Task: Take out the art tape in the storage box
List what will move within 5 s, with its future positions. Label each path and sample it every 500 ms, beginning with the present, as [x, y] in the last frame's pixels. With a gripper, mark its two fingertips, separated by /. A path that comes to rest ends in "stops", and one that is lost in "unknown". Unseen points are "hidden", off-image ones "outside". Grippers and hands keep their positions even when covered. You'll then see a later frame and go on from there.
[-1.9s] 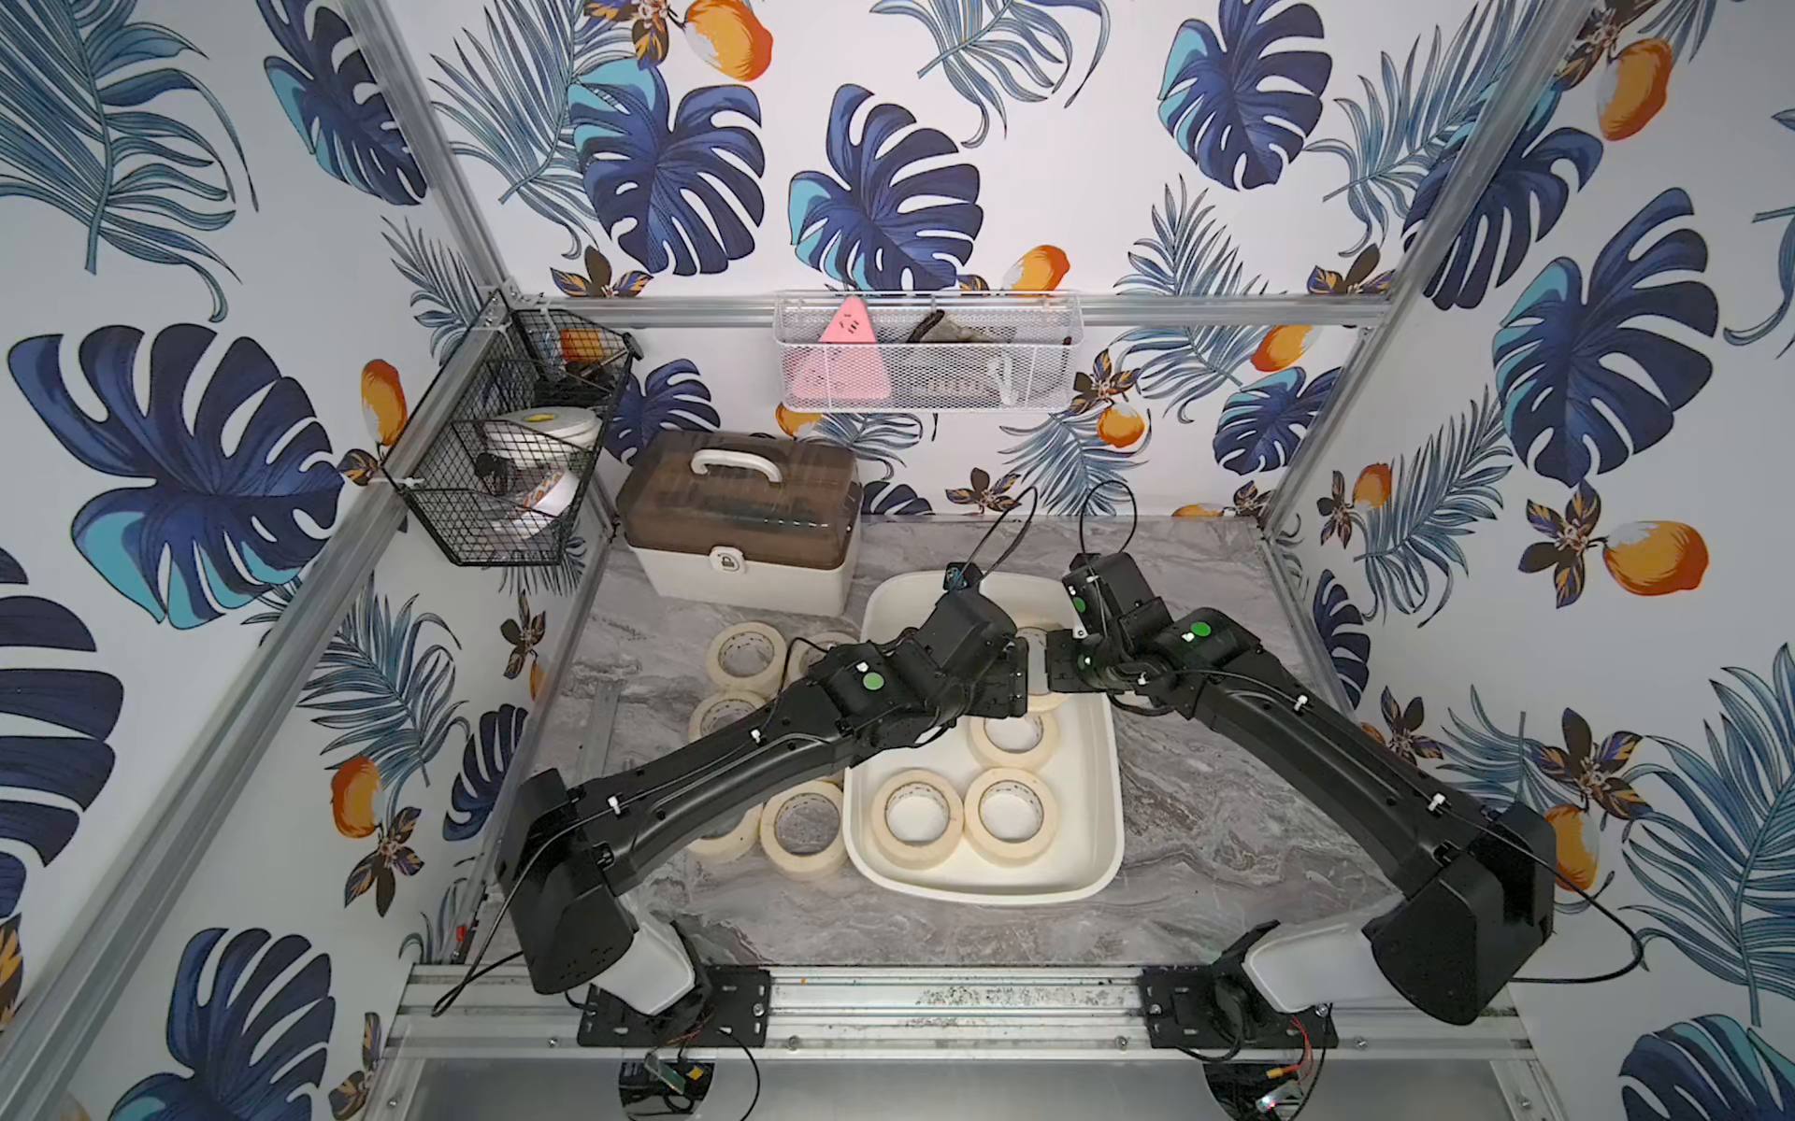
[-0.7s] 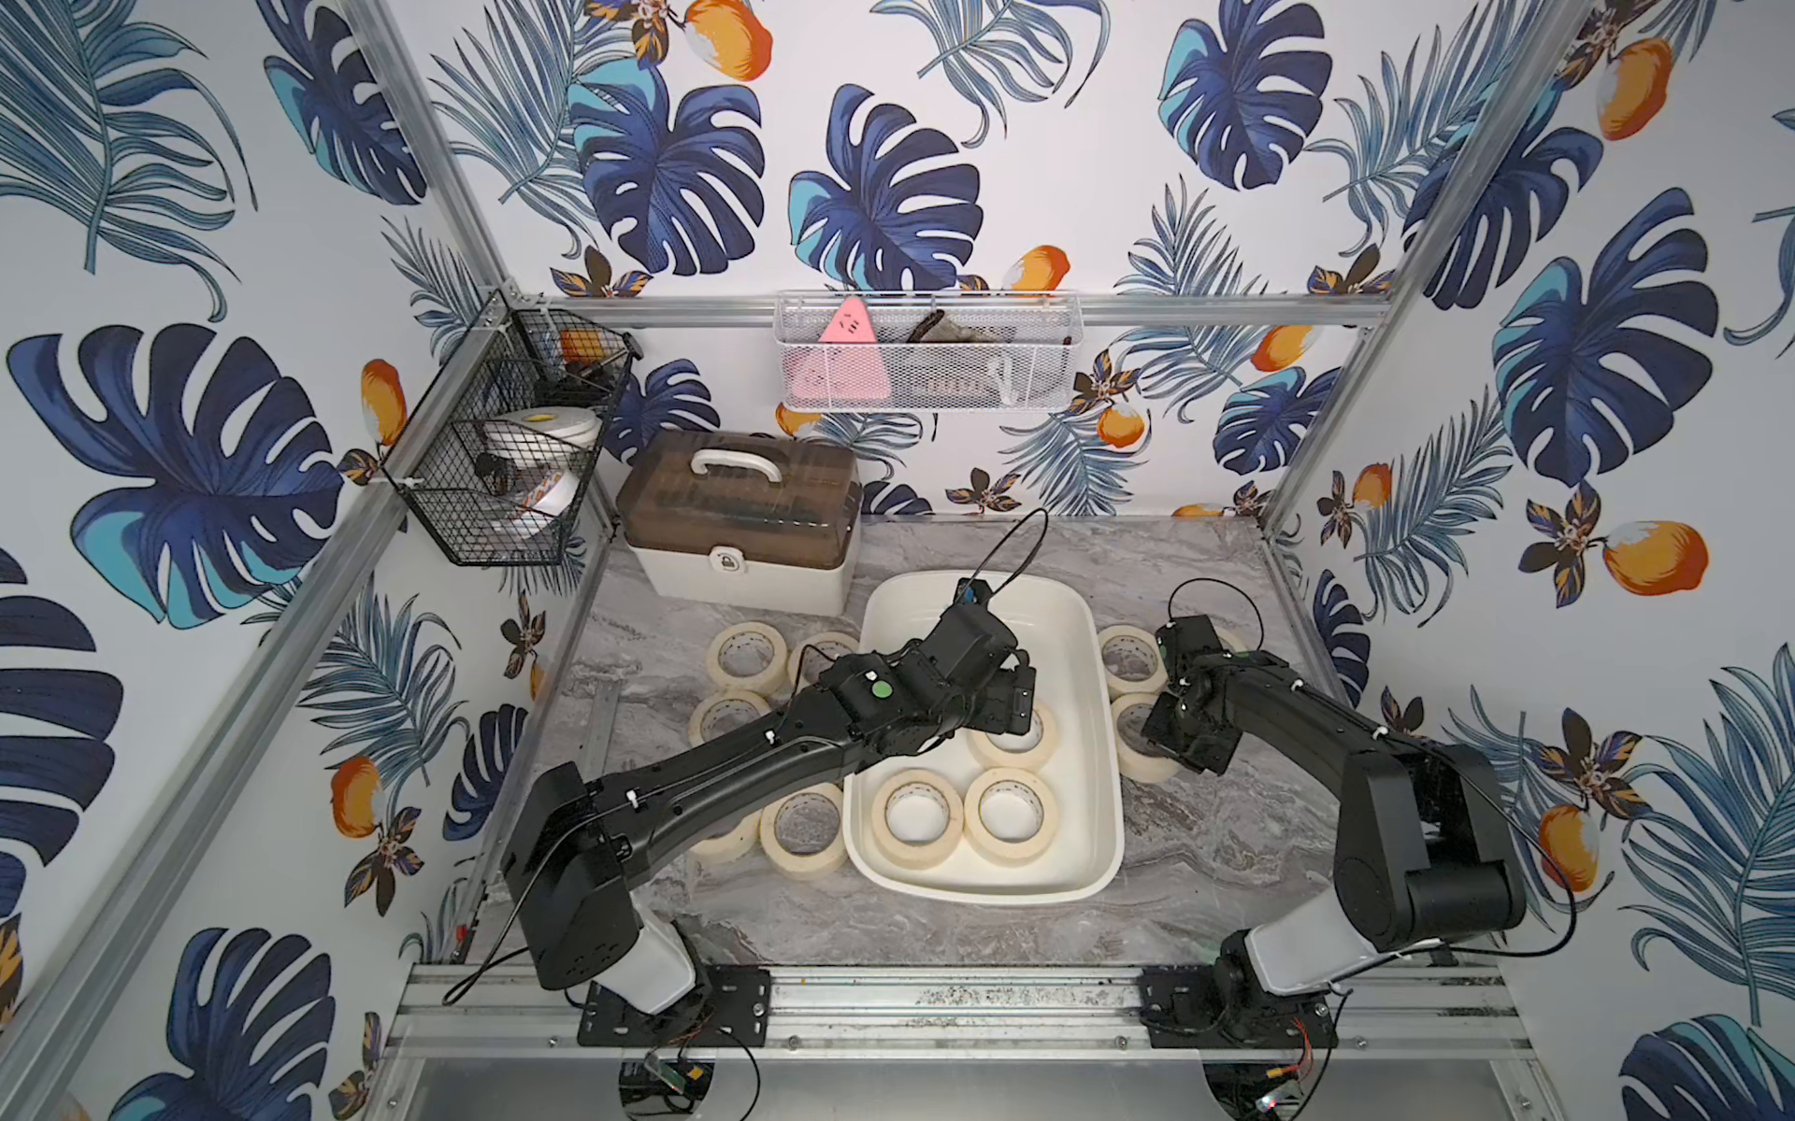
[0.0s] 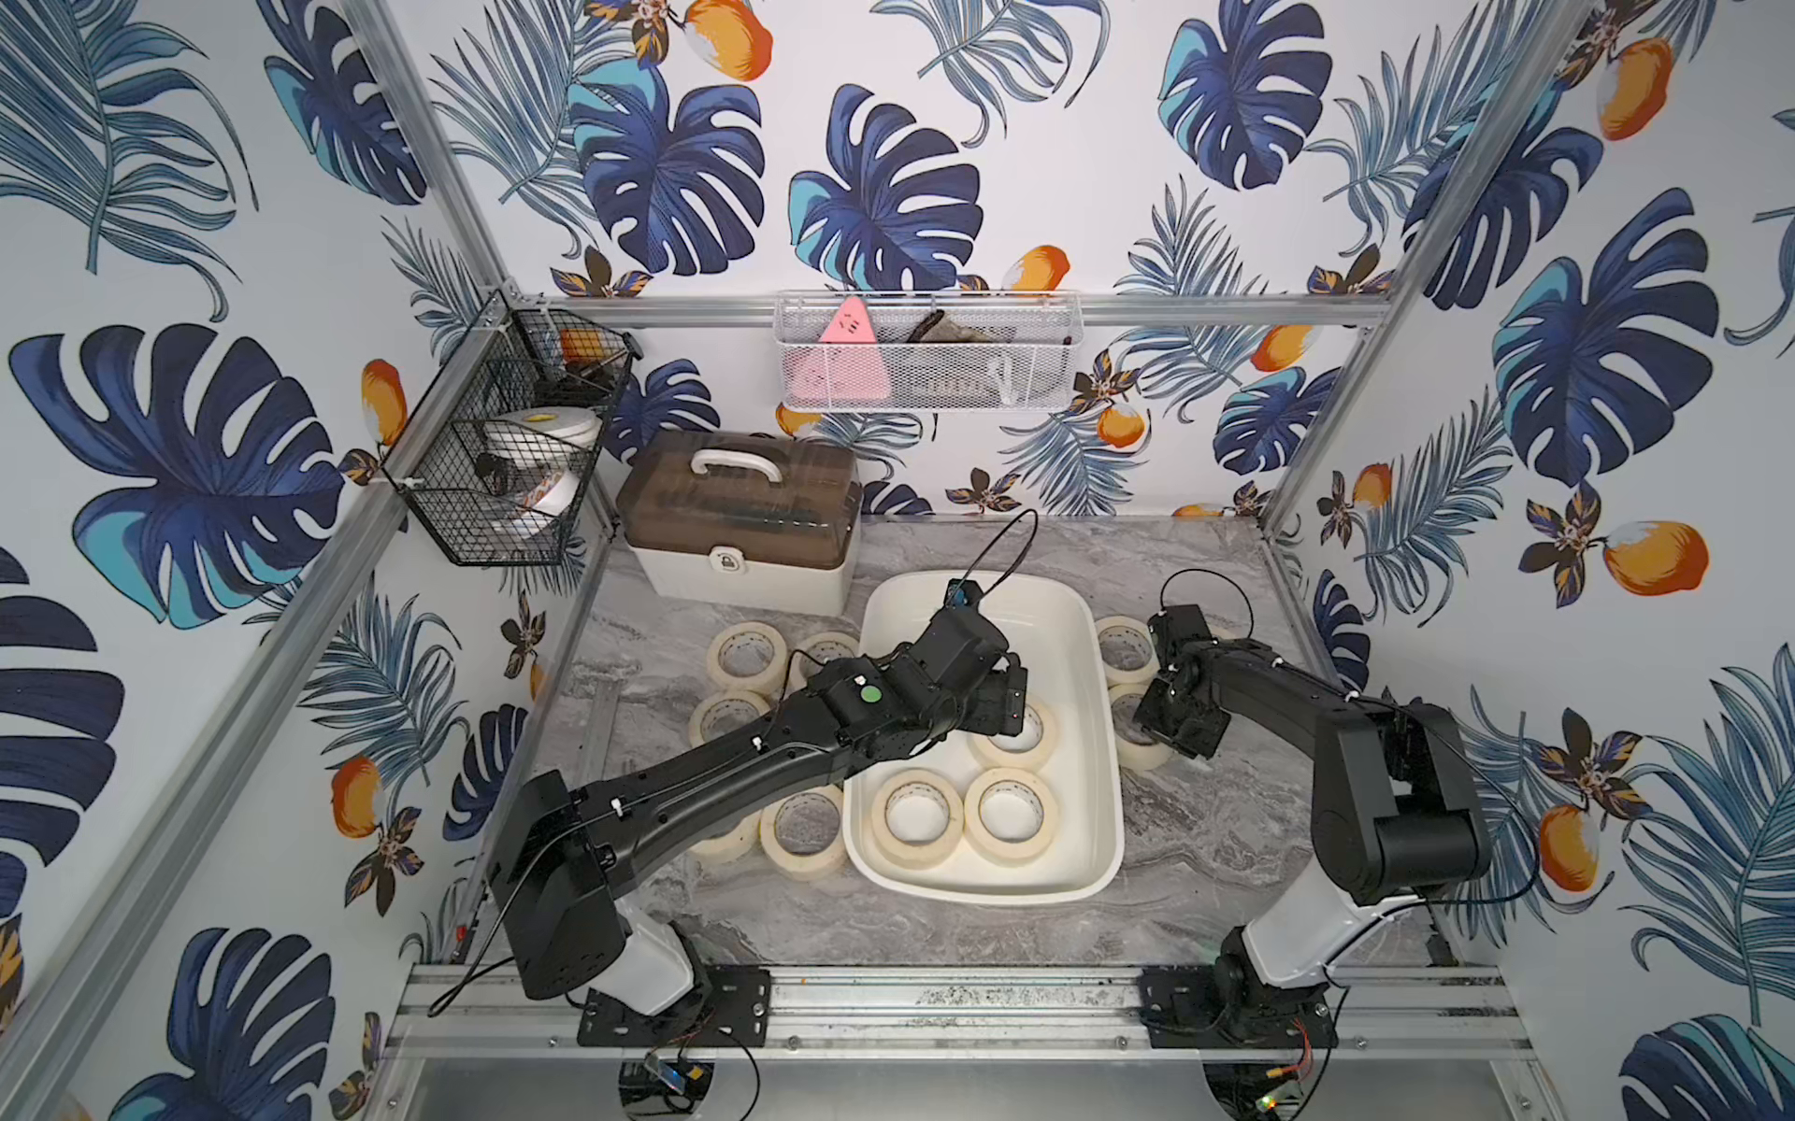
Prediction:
cream masking tape roll: [1013, 729] [1013, 729] [1013, 729] [1013, 729] [1016, 722] [1052, 706] [1084, 700] [1101, 702] [1120, 698] [1178, 702] [1228, 725]
robot's left gripper: [951, 676]/[1022, 688] [946, 679]/[1017, 690] [936, 718]/[997, 727] [952, 728]/[997, 733] [977, 723]/[987, 724] [1013, 686]/[1029, 689] [1048, 680]/[1065, 684] [1055, 678]/[1072, 683] [1030, 666]/[1085, 680] [990, 663]/[1060, 680] [955, 681]/[1023, 697]
robot's right gripper: [1160, 736]/[1178, 745] [1153, 688]/[1195, 711] [1147, 672]/[1192, 695] [1140, 673]/[1185, 695] [1136, 677]/[1181, 698] [1117, 673]/[1162, 691] [1088, 679]/[1137, 690] [1115, 689]/[1136, 691] [1126, 691]/[1142, 694] [1212, 700]/[1228, 709] [1254, 764]/[1266, 777]

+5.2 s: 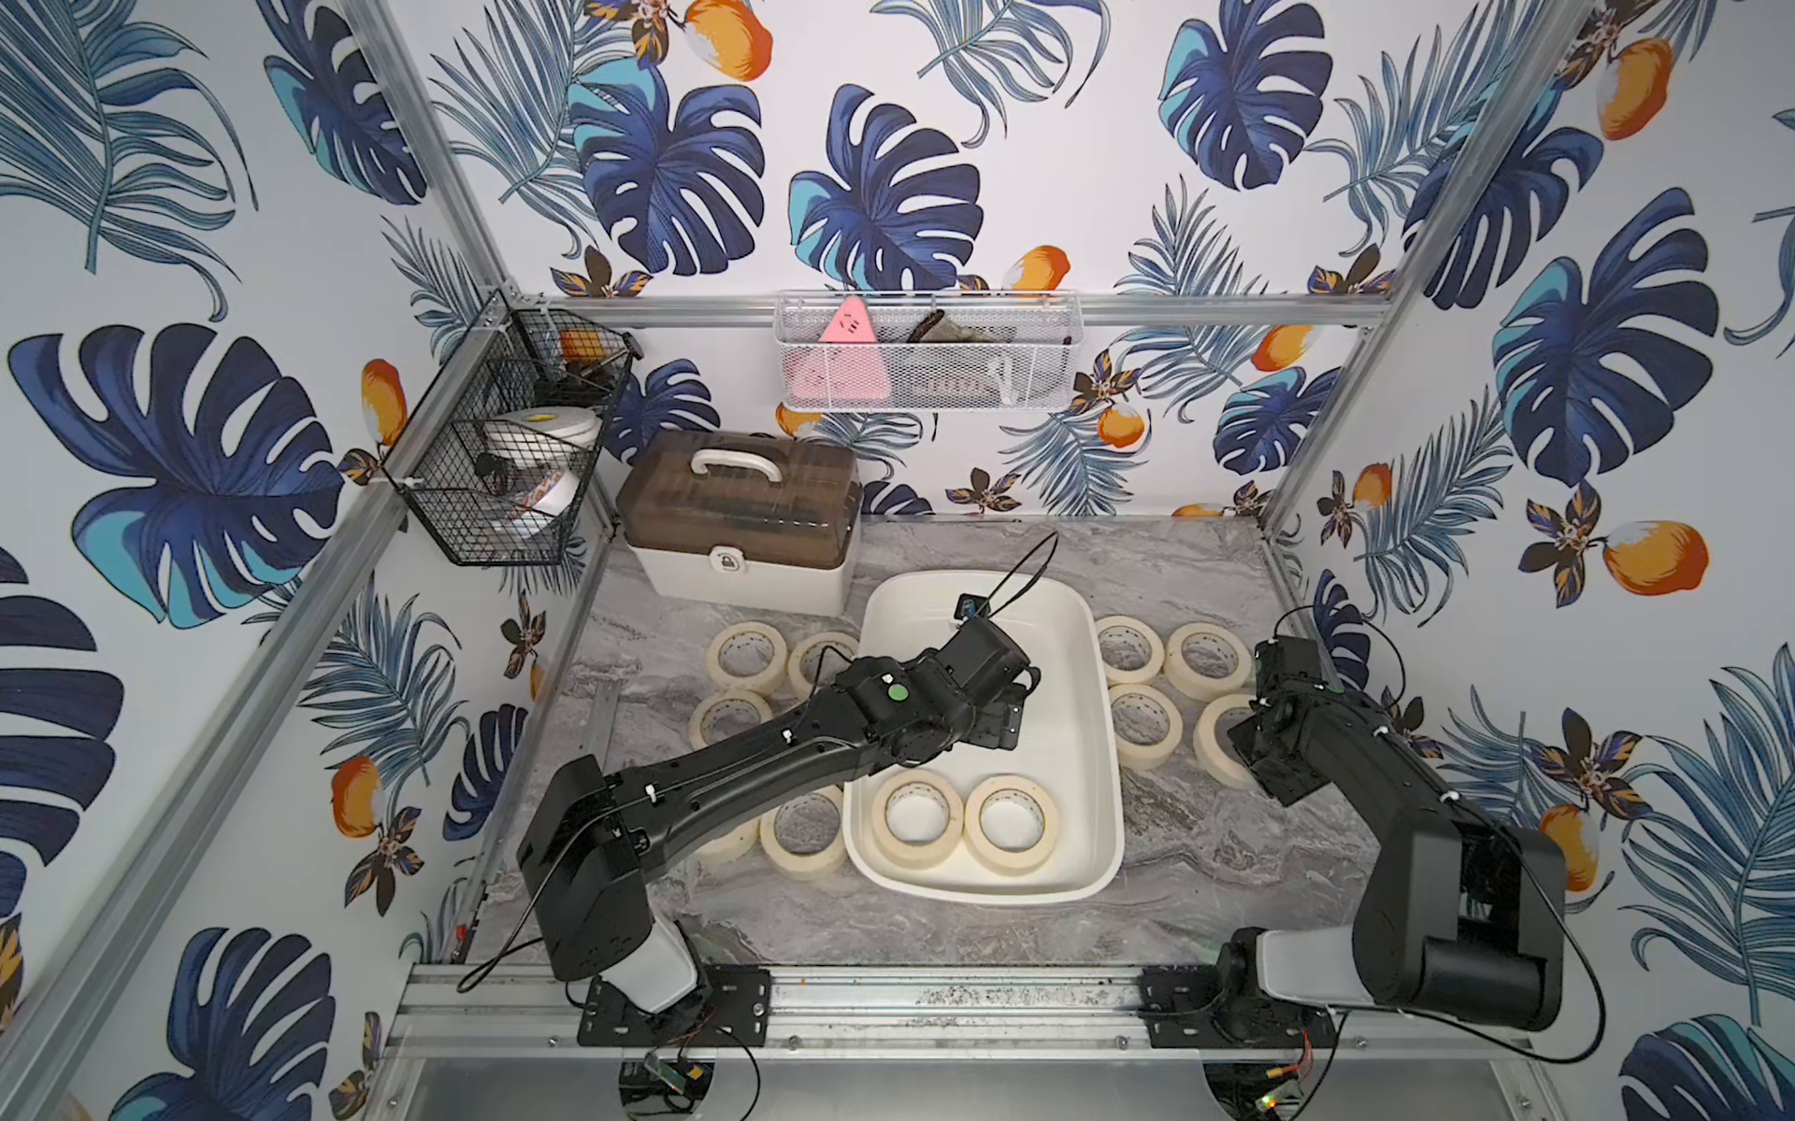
cream masking tape roll: [914, 816] [914, 816] [914, 816] [914, 816] [914, 816] [914, 816] [914, 816] [914, 820] [919, 823] [936, 804] [954, 766]
robot's left gripper: [944, 691]/[1011, 706] [937, 692]/[1004, 707] [928, 690]/[996, 703] [920, 691]/[989, 703] [892, 711]/[960, 718] [868, 760]/[928, 757] [879, 773]/[922, 785] [884, 781]/[922, 797] [886, 789]/[925, 809] [901, 781]/[915, 789] [912, 739]/[926, 746]
robot's right gripper: [1263, 768]/[1274, 782] [1245, 757]/[1255, 771] [1235, 741]/[1253, 764] [1238, 693]/[1281, 744] [1208, 648]/[1253, 697] [1136, 648]/[1183, 690] [1126, 649]/[1175, 690] stops

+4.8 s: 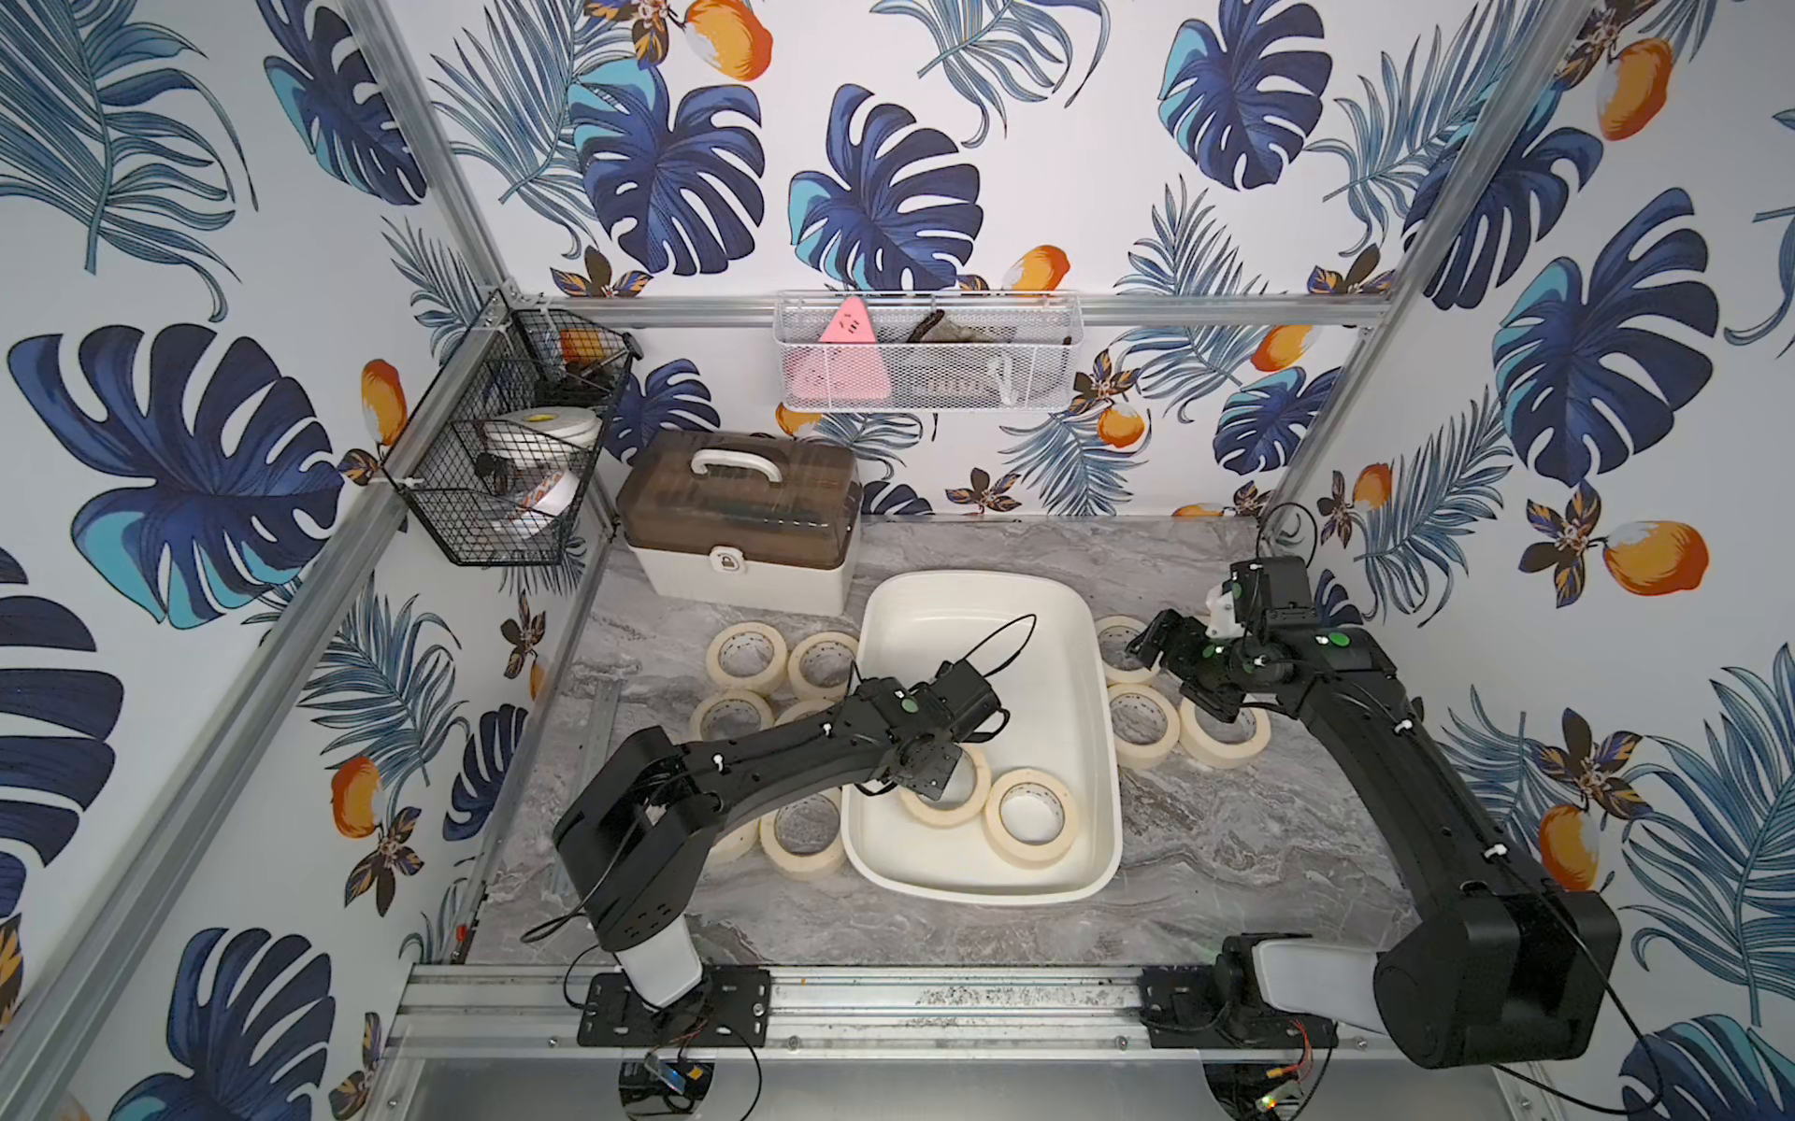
cream masking tape roll: [942, 782] [970, 743] [1004, 725] [1010, 716] [1010, 713] [1045, 683] [1154, 701] [1179, 763] [1161, 782] [1161, 785] [1156, 800]
robot's left gripper: [906, 757]/[919, 764] [927, 726]/[942, 730] [966, 709]/[982, 712] [970, 707]/[986, 710] [965, 701]/[981, 703] [930, 685]/[990, 693] [905, 683]/[971, 695] [901, 687]/[966, 698] [892, 697]/[956, 707] stops
robot's right gripper: [1128, 649]/[1178, 686] [1080, 659]/[1128, 684] [1030, 679]/[1073, 687] [1024, 698]/[1064, 700] [1039, 699]/[1049, 698] [1059, 677]/[1073, 678] [1190, 698]/[1204, 704] [1225, 788]/[1238, 799] [1184, 803]/[1195, 814] [1188, 803]/[1199, 813] [1184, 822]/[1197, 831]

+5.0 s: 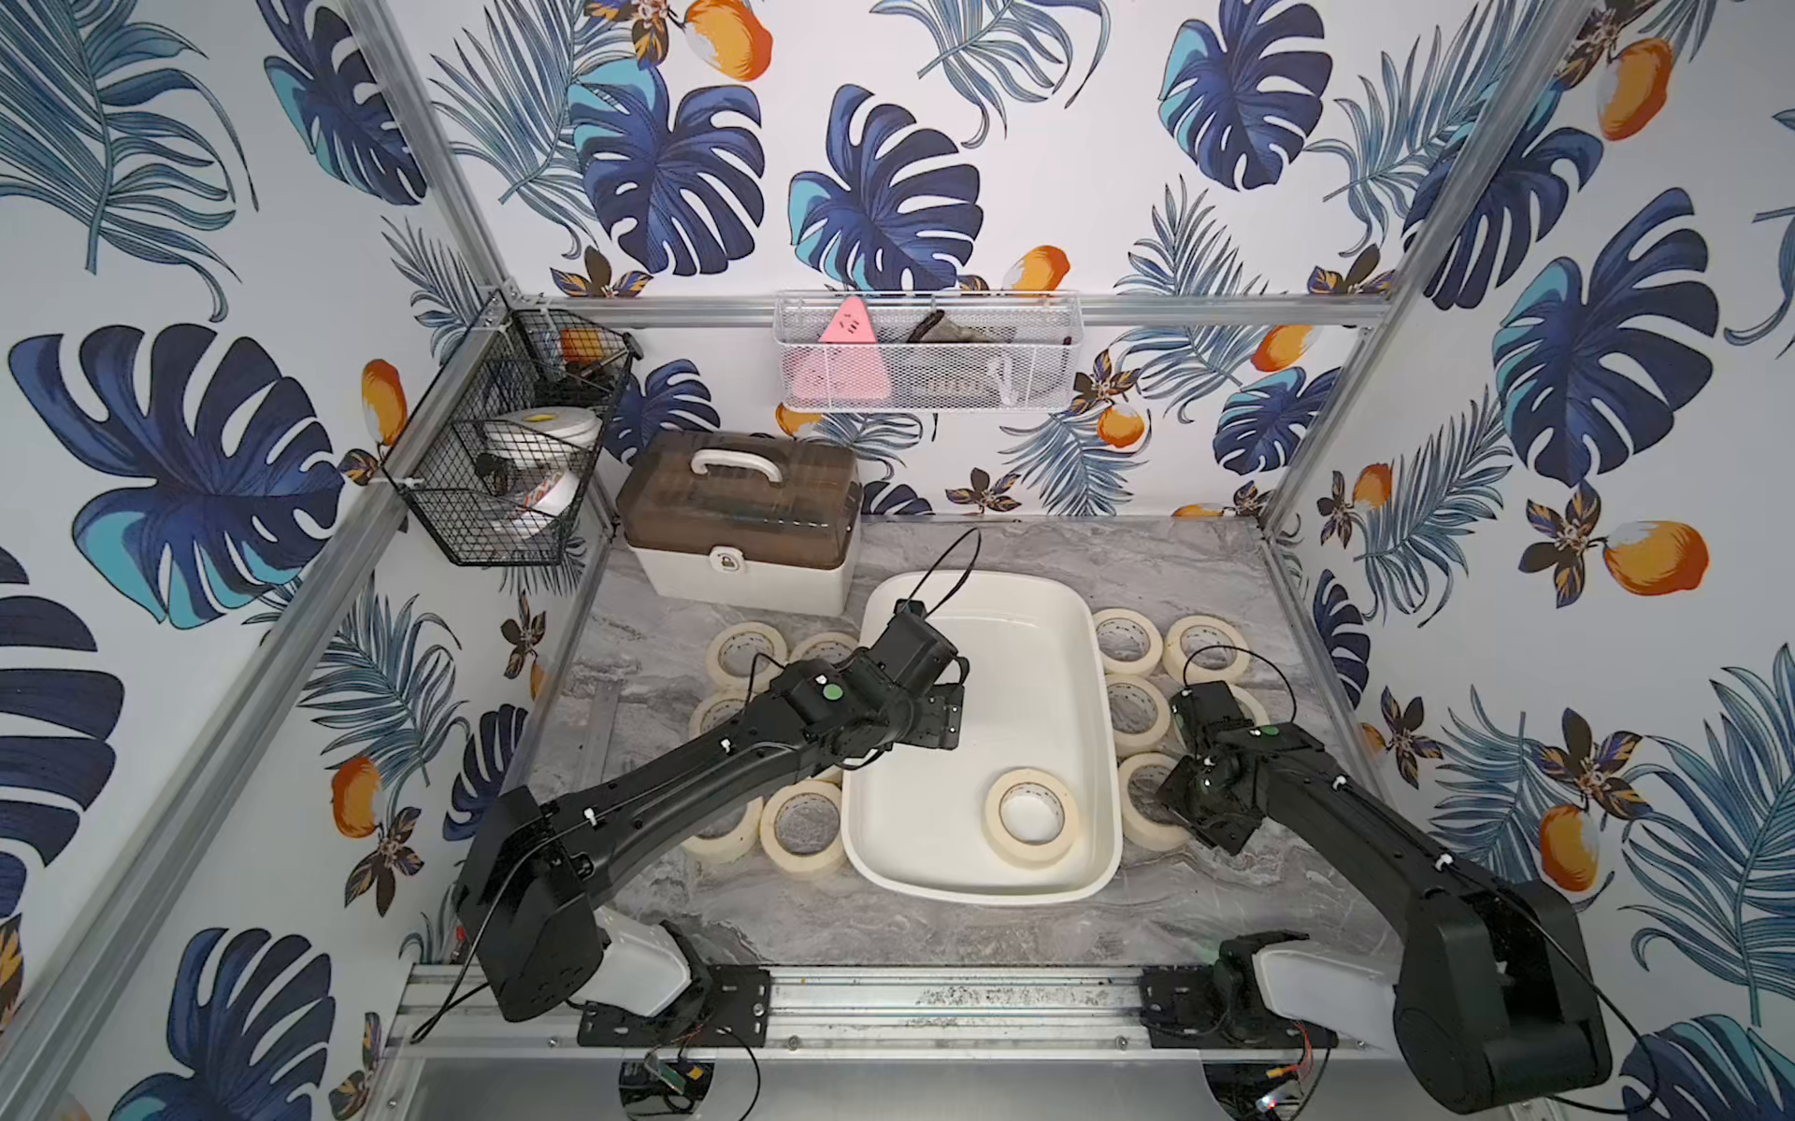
cream masking tape roll: [1032, 816] [1032, 816] [1032, 816] [1032, 816] [1034, 817] [1027, 824] [1021, 785] [1048, 758] [1065, 751] [1082, 745] [1127, 729]
robot's left gripper: [890, 700]/[954, 710] [888, 700]/[952, 710] [900, 713]/[962, 726] [957, 771]/[1012, 793] [975, 801]/[1022, 821] [988, 805]/[1004, 811] [979, 763]/[993, 767] [1008, 732]/[1023, 736] [1030, 727]/[1045, 731] [1029, 721]/[1060, 729] [995, 706]/[1071, 731]
robot's right gripper: [1183, 820]/[1195, 830] [1163, 797]/[1187, 816] [1169, 736]/[1211, 767] [1173, 716]/[1223, 745] [1167, 719]/[1218, 747] [1168, 720]/[1220, 748] [1147, 722]/[1196, 745] [1102, 730]/[1145, 743] [1090, 735]/[1130, 740] [1109, 738]/[1124, 739] [1127, 730]/[1143, 732]

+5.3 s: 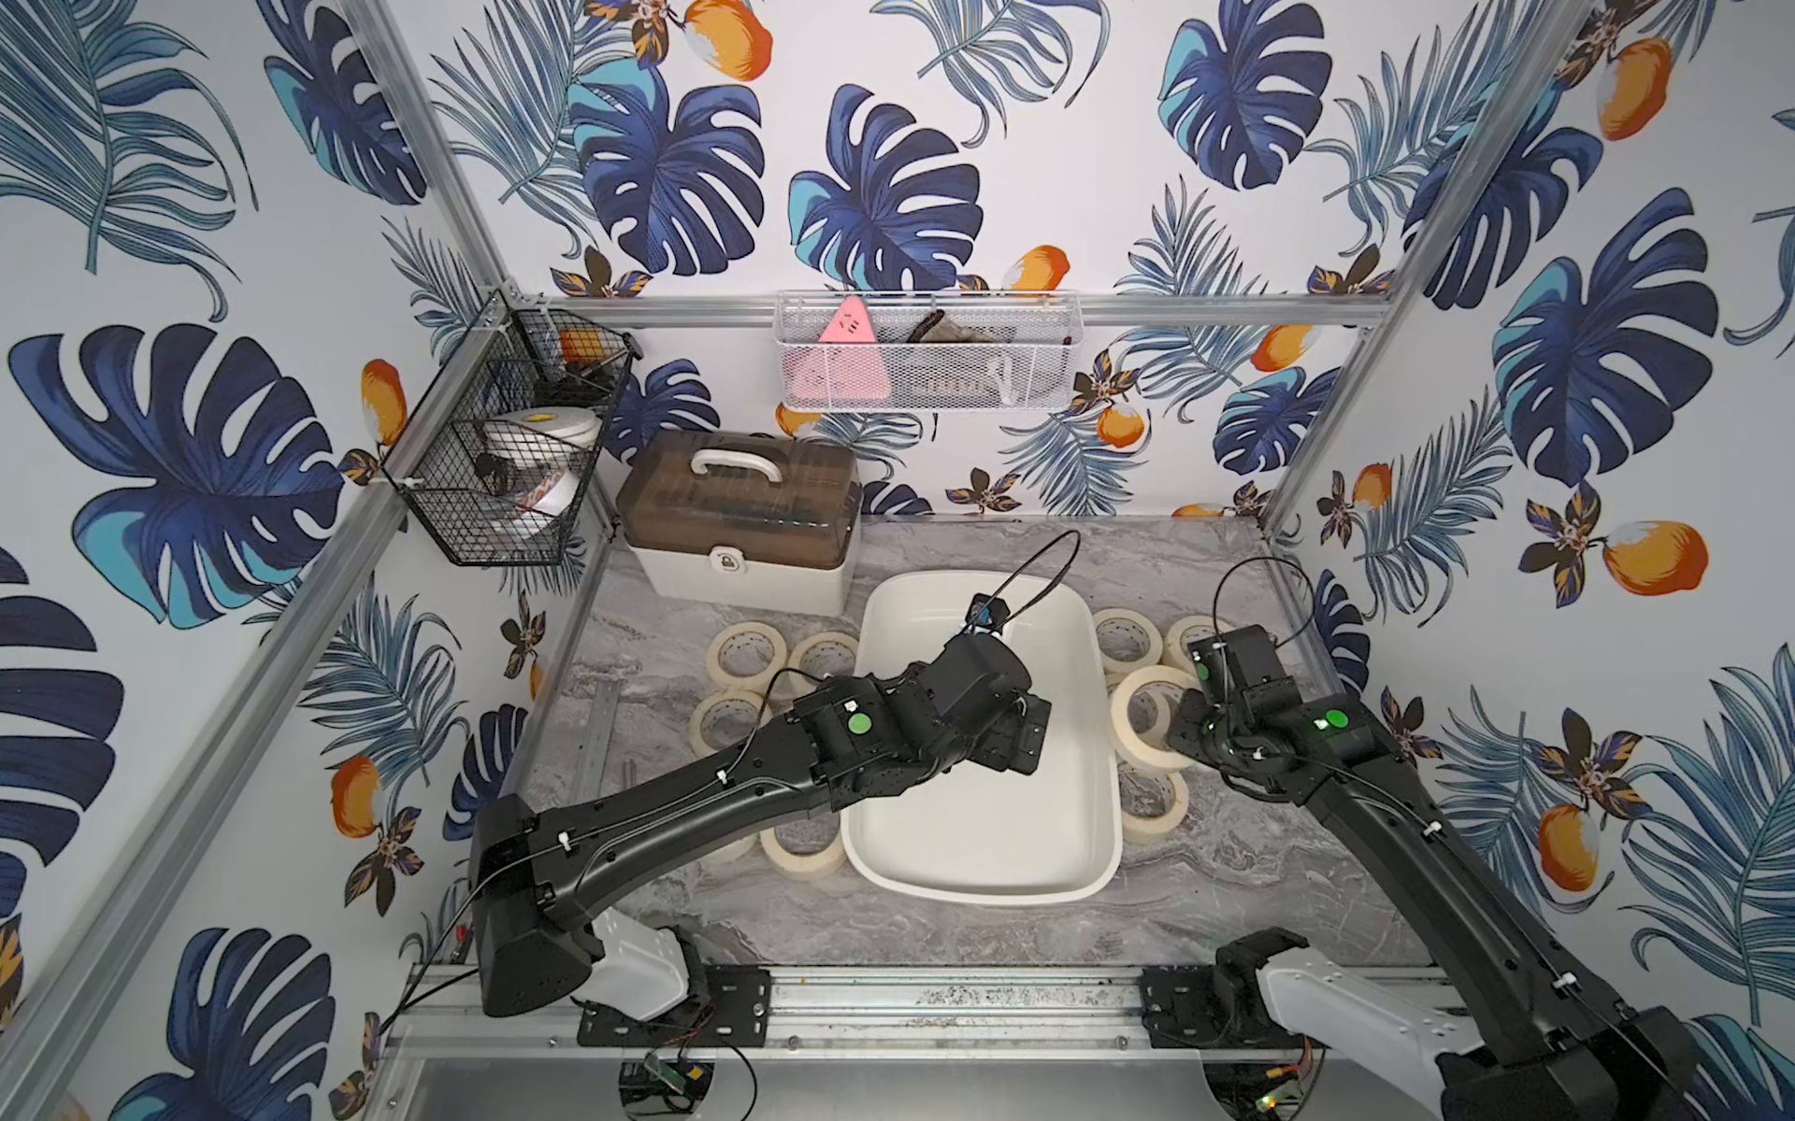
cream masking tape roll: [1158, 717] [1193, 754] [1224, 790] [1237, 806] stops
robot's left gripper: [961, 689]/[1041, 716] [937, 694]/[1017, 722] [929, 698]/[1008, 725] [932, 701]/[1010, 729] [932, 701]/[1010, 729] [931, 701]/[1009, 728] [907, 681]/[986, 703] [780, 638]/[857, 640] [683, 672]/[754, 660] [683, 695]/[751, 687] [706, 673]/[772, 671]
robot's right gripper: [1190, 729]/[1207, 735] [1262, 807]/[1274, 820] [1254, 845]/[1264, 860] [1290, 819]/[1300, 835] [1269, 846]/[1278, 861] [1249, 829]/[1263, 851] [1262, 748]/[1305, 807] [1212, 680]/[1267, 731] [1180, 665]/[1243, 691] [1156, 682]/[1220, 698] [1127, 660]/[1190, 667]

